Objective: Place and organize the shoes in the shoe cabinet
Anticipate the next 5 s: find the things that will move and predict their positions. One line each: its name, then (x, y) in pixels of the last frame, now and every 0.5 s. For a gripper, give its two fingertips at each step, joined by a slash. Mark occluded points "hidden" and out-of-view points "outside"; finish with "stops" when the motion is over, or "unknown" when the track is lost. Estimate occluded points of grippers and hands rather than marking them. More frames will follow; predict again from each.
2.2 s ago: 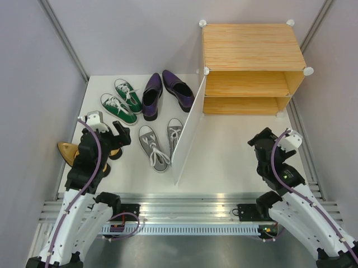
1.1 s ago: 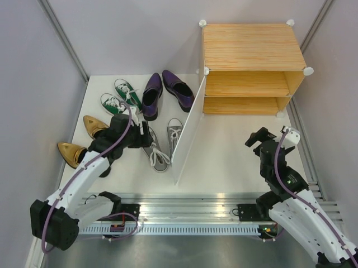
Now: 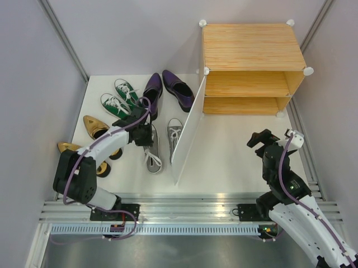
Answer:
grey sneaker: (151, 149) (136, 104) (214, 95) (231, 143) (226, 145) stops
robot's left gripper: (151, 144)/(151, 144) (131, 104)/(131, 104) (210, 93)/(210, 93) (236, 136)/(236, 136) (219, 131)/(231, 135) (223, 111)/(238, 116) (155, 115)/(173, 121) (143, 134)/(160, 139) stops
robot's right gripper: (254, 133)/(271, 144) (252, 133)/(270, 142) (277, 133)/(291, 146) (301, 142)/(310, 158) (285, 141)/(297, 157) (249, 139)/(264, 149) (227, 149)/(243, 156) (217, 161)/(234, 165) (216, 158)/(235, 161) (213, 157)/(231, 159) (218, 156)/(231, 158)

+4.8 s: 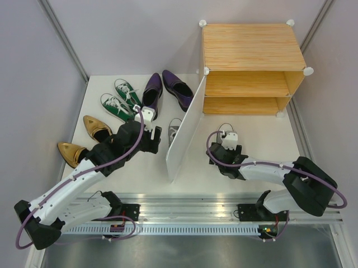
grey sneaker: (225, 148) (222, 143) (219, 138) (224, 110) (225, 94) (221, 88) (218, 83) stops
robot's right gripper: (215, 156)/(231, 158) (216, 157)/(228, 158) (214, 147)/(226, 148) (224, 118)/(237, 119) (217, 94)/(230, 95) (213, 86)/(225, 87) (210, 82)/(227, 83) (211, 84)/(227, 85) (210, 85)/(228, 85) (211, 84)/(228, 83) (210, 81)/(228, 79)

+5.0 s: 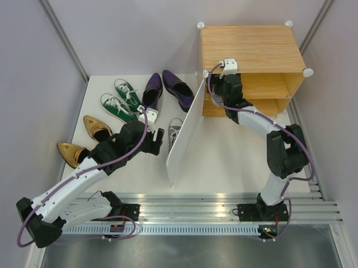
grey sneaker: (218, 85) (218, 85) (218, 86) (218, 88) (219, 90) (220, 93) (219, 90) (218, 88) (218, 88) (217, 87) (216, 85)
white cabinet door: (186, 133) (185, 133) (184, 134) (185, 137) (187, 141) (189, 145) (188, 141) (185, 136) stops
robot's right gripper: (210, 81)/(228, 79) (210, 83)/(228, 78) (206, 86)/(223, 81) (205, 90)/(223, 85) (207, 93)/(225, 88) (207, 94)/(225, 88) (211, 83)/(230, 79) (216, 95)/(235, 92) (215, 102)/(232, 99) (211, 105)/(226, 102) (212, 100)/(223, 98)

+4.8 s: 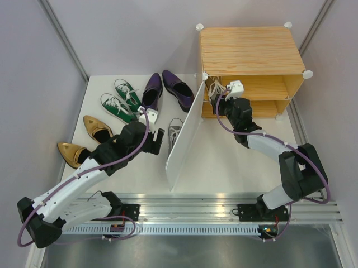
grey sneaker: (216, 86) (215, 82) (213, 79) stops
grey sneaker: (176, 142) (176, 142) (176, 142) (176, 142) (176, 142) (176, 142) (176, 142) (176, 142) (176, 142) (176, 142) (165, 139)
robot's left gripper: (145, 134)/(161, 141) (145, 135)/(161, 141) (145, 135)/(162, 142) (145, 135)/(162, 142) (145, 135)/(162, 142) (145, 135)/(162, 142) (144, 134)/(160, 140) (131, 132)/(149, 135) (151, 141)/(166, 142) (163, 150)/(175, 148) (165, 153)/(165, 153)
robot's right gripper: (213, 101)/(224, 98) (211, 95)/(222, 93) (210, 89)/(221, 87) (209, 86)/(220, 85) (205, 86)/(219, 84) (204, 86)/(219, 84) (210, 87)/(228, 85) (227, 116)/(244, 117) (229, 124)/(244, 126) (230, 126)/(246, 128) (233, 126)/(244, 128)

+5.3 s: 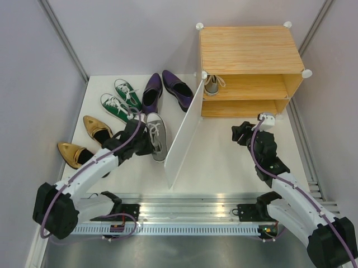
grey sneaker: (157, 137) (141, 101) (216, 93) (228, 133) (235, 158) (233, 157) (231, 156) (230, 156) (231, 154) (232, 142) (234, 117)
robot's left gripper: (154, 149)/(154, 149) (134, 114)/(134, 114) (200, 108)/(200, 108) (225, 159)/(225, 159) (226, 151)/(226, 151) (222, 144)/(234, 149) (162, 103)/(180, 111) (140, 124)/(158, 129) stops
robot's right gripper: (233, 127)/(243, 128) (235, 125)/(245, 127) (273, 114)/(284, 122) (311, 128)/(319, 143) (286, 127)/(297, 141) (271, 129)/(284, 141) (236, 152)/(251, 159) (225, 156)/(240, 161) (231, 159)/(231, 159) (232, 145)/(232, 145) (238, 117)/(238, 117)

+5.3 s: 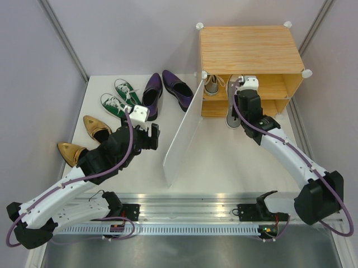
grey sneaker: (235, 100) (237, 87) (231, 84) (231, 83) (231, 83) (231, 83) (231, 82) (231, 81) (231, 78) stops
robot's right gripper: (238, 104)/(238, 104) (239, 85)/(239, 85) (234, 83)/(234, 83) (228, 78)/(242, 78) (231, 86)/(249, 86) (227, 101)/(244, 102) (223, 99)/(240, 100) (225, 96)/(239, 97) (227, 93)/(240, 94) (229, 88)/(242, 89) (229, 84)/(242, 84)

